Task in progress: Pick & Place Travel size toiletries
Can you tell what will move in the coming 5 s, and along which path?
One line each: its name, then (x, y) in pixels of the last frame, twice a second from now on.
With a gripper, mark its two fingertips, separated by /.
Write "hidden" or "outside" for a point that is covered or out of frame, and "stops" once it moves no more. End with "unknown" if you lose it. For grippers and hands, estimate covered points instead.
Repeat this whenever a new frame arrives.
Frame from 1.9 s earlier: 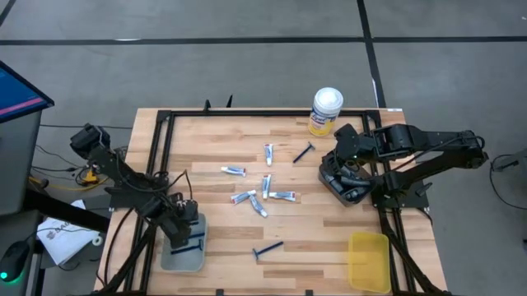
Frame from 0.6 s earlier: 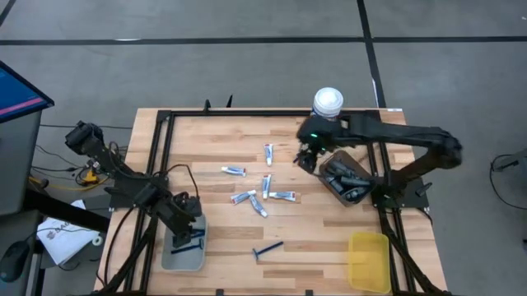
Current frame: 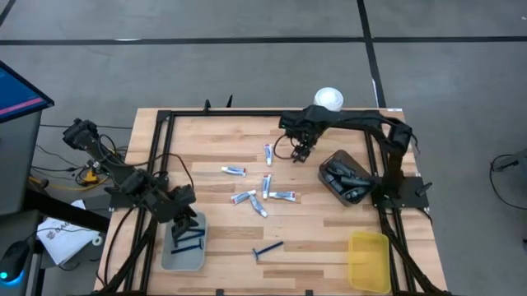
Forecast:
blue disposable razor: (304, 153) (304, 153) (304, 154) (301, 156) (290, 139) (278, 139) (261, 162) (246, 173) (246, 173) (246, 175) (220, 202)
robot's left gripper: (196, 217)/(198, 225) (198, 218)/(199, 226) (199, 218)/(201, 226) (202, 214)/(203, 222) (208, 202)/(211, 209) (218, 184)/(222, 197) (231, 166)/(232, 182) (248, 161)/(248, 178) (251, 170)/(251, 177) (251, 175)/(251, 176) (225, 205)/(225, 206)
robot's right gripper: (304, 152)/(309, 142) (298, 157)/(296, 146) (299, 164)/(297, 155) (297, 160)/(297, 160) (284, 137)/(284, 136) (277, 133)/(277, 133) (257, 156)/(257, 155) (242, 168)/(242, 168) (242, 167)/(242, 166) (243, 163)/(243, 159) (259, 154)/(260, 141)

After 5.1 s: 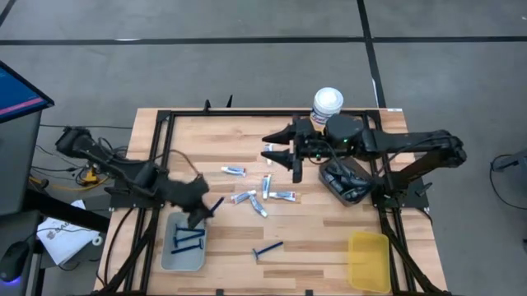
blue disposable razor: (213, 209) (188, 239) (182, 249) (184, 257) (185, 263) stops
robot's left gripper: (214, 214)/(214, 215) (184, 249)/(185, 250) (180, 255)/(181, 256) (180, 260)/(180, 263) (181, 263)/(181, 270) (186, 258)/(184, 268) (224, 198)/(224, 206) (271, 210)/(273, 220) (283, 229)/(286, 238) (276, 240)/(278, 248) (268, 242)/(268, 243)
robot's right gripper: (262, 153)/(263, 141) (262, 155)/(263, 146) (263, 156)/(263, 147) (263, 156)/(264, 147) (263, 157)/(264, 148) (268, 157)/(269, 146) (292, 169)/(292, 159) (294, 182)/(294, 173) (299, 193)/(298, 183) (302, 200)/(301, 190) (302, 200)/(301, 190)

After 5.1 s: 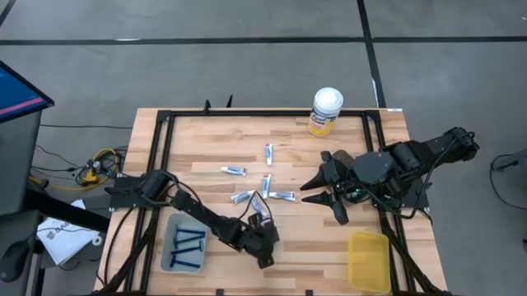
blue disposable razor: hidden (247, 230) (195, 235) (191, 235) hidden hidden (191, 227) stops
robot's left gripper: (268, 242)/(268, 242) (255, 227)/(255, 228) (205, 232)/(205, 232) (194, 231)/(194, 232) (197, 224)/(198, 225) (195, 222)/(198, 231) (201, 200)/(203, 207) (178, 183)/(178, 184) (186, 192)/(186, 192) (193, 199)/(193, 199) (198, 202)/(198, 202)
robot's right gripper: (302, 200)/(301, 190) (302, 199)/(301, 190) (302, 199)/(300, 189) (299, 193)/(299, 183) (299, 193)/(299, 183) (301, 187)/(302, 175) (282, 196)/(283, 183) (276, 200)/(277, 188) (276, 197)/(276, 191) (279, 186)/(279, 186) (311, 200)/(311, 199)

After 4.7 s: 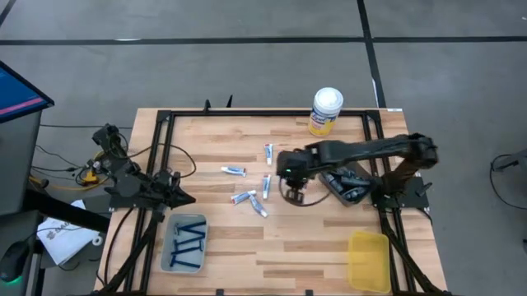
small toothpaste tube: (295, 185) hidden hidden hidden hidden hidden hidden hidden (360, 263) stops
robot's right gripper: (287, 184)/(287, 183) (327, 216)/(327, 215) (364, 244)/(364, 244) (367, 254)/(367, 253) (363, 257)/(363, 257) (362, 256)/(363, 256) (360, 255)/(361, 254) (355, 257)/(365, 252) (345, 253)/(358, 245) (324, 232)/(335, 222) (264, 199)/(273, 188)

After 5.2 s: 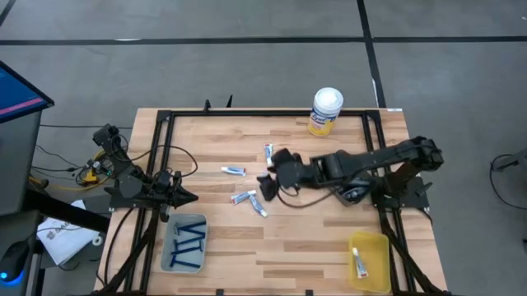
robot's left gripper: (198, 198)/(198, 198) (198, 197)/(198, 197) (197, 188)/(197, 188) stops
robot's right gripper: (258, 180)/(267, 171) (265, 173)/(276, 167) (271, 175)/(283, 170) (261, 180)/(272, 176) (261, 187)/(272, 183) (267, 189)/(268, 189) (269, 193)/(270, 192) (298, 215)/(299, 215) (356, 260)/(357, 259) (379, 259)/(381, 258) (375, 263)/(377, 263)

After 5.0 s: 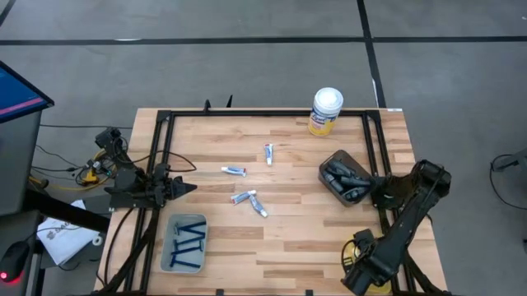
small toothpaste tube: (259, 206) (259, 206) (259, 206) (259, 206) (259, 206) (258, 206) hidden hidden hidden hidden (370, 262)
robot's right gripper: (375, 263)/(377, 263) (371, 266)/(376, 265) (330, 237)/(344, 232) (260, 207)/(270, 199) (251, 211)/(258, 201) (257, 208)/(259, 205) (271, 209)/(273, 207) (330, 235)/(331, 234) (376, 265)/(378, 264) (370, 266)/(375, 264) (334, 244)/(346, 237)

